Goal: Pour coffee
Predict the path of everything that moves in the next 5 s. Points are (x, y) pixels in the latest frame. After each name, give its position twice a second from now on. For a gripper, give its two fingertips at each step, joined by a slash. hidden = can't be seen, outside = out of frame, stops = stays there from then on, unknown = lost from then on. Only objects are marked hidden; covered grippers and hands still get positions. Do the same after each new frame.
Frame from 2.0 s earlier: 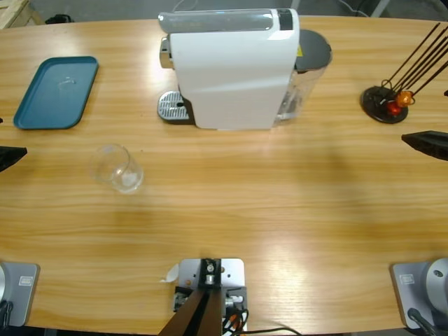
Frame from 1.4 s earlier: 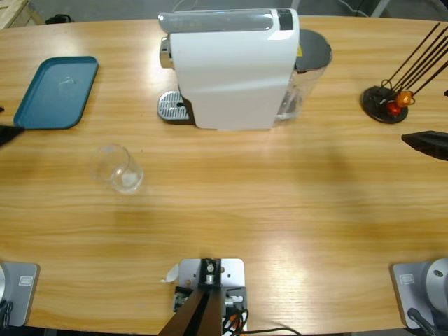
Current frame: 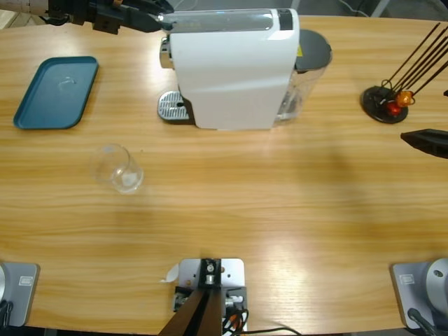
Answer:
silver coffee machine lever: (216, 21) (220, 16) (224, 10) (266, 4) stops
robot's left gripper: (148, 5)/(148, 5) (146, 2)/(146, 2) outside outside (63, 9)/(85, 62) (26, 46)/(59, 88) (30, 49)/(63, 86) (35, 51)/(68, 88) stops
robot's right gripper: (417, 134)/outside (417, 134)/outside (416, 135)/outside (415, 136)/outside (432, 72)/outside (400, 104)/(439, 108) (400, 102)/(434, 105) (405, 98)/(430, 101) (396, 98)/(434, 101) (395, 105)/(429, 107) (397, 105)/(431, 107)

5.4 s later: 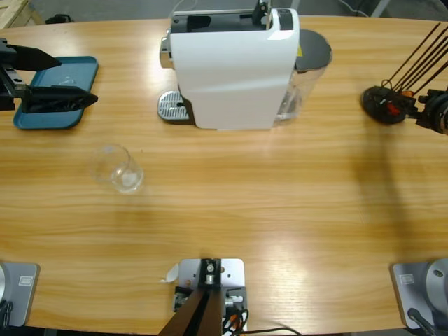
orange coffee capsule: (405, 98) (407, 96) (408, 95) (420, 80) (428, 59) (413, 27) (402, 1) (167, 14) (184, 9) hidden hidden
robot's left gripper: (35, 52)/(68, 87) (35, 52)/(68, 87) (35, 52)/(68, 87) (38, 62)/(70, 96) (40, 67)/(72, 102) (42, 70)/(74, 103) (30, 72)/(62, 107) (1, 93)/(32, 131) (9, 98)/(39, 135) (13, 105)/(43, 143) (14, 107)/(45, 144)
robot's right gripper: (402, 104)/(428, 105) (408, 104)/(421, 105) (414, 101)/(414, 101) (417, 100)/(417, 100) (446, 63)/(446, 63) outside outside (184, 6)/(185, 1) (206, 7)/(207, 3) (201, 19)/(202, 16) (195, 44)/outside

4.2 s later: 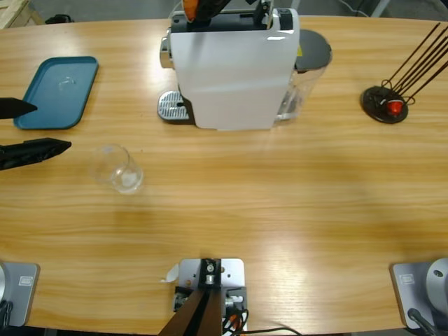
silver coffee machine lever: (266, 4) (266, 4) (266, 4) (266, 4) (266, 4) (265, 4) (253, 5) (226, 12) (217, 17) (217, 19) (216, 21)
robot's left gripper: (10, 100)/(41, 138) (14, 108)/(44, 145) (14, 107)/(45, 144) (5, 103)/(36, 142) outside/(25, 149) outside/(26, 153) outside/(26, 154) outside/(27, 164) outside/(28, 165) (1, 125)/(29, 166) (14, 131)/(40, 173)
robot's right gripper: (204, 8)/(205, 5) (197, 32)/(206, 4) (198, 37)/(209, 2) (220, 46)/(220, 46) outside outside outside (170, 1)/(170, 1) (174, 18)/(174, 18) (154, 34)/(201, 36) outside

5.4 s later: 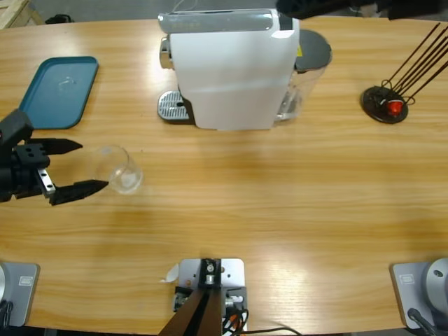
clear drinking glass: (117, 169) (117, 169) (115, 169) (118, 98) (144, 89) (159, 90) (164, 91) (165, 92) stops
robot's left gripper: (66, 142)/(89, 181) (104, 151)/(116, 170) (113, 164)/(113, 164) (111, 87)/(111, 87) (144, 74)/(144, 74) (158, 78)/(158, 78) (164, 78)/(164, 78) (160, 63)/(171, 94) (163, 66)/(173, 98) (156, 65)/(167, 96) (139, 69)/(150, 103)
robot's right gripper: (288, 6)/outside (276, 25)/outside (277, 35)/(337, 9) (286, 29)/(345, 6) (295, 5)/outside (295, 8)/outside (294, 10)/outside (290, 15)/outside (290, 15)/outside (290, 15)/outside outside

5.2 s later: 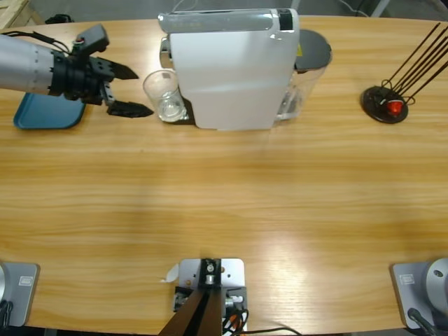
robot's left gripper: (125, 68)/(138, 103) (78, 86)/(102, 107) (85, 94)/(109, 114) (86, 97)/(110, 117) (88, 99)/(112, 120) (65, 100)/(88, 130) (66, 80)/(92, 109) stops
robot's right gripper: outside outside outside (290, 8)/(290, 8) outside (324, 100)/(363, 66) (328, 134)/(363, 98) (327, 138)/(362, 101) stops

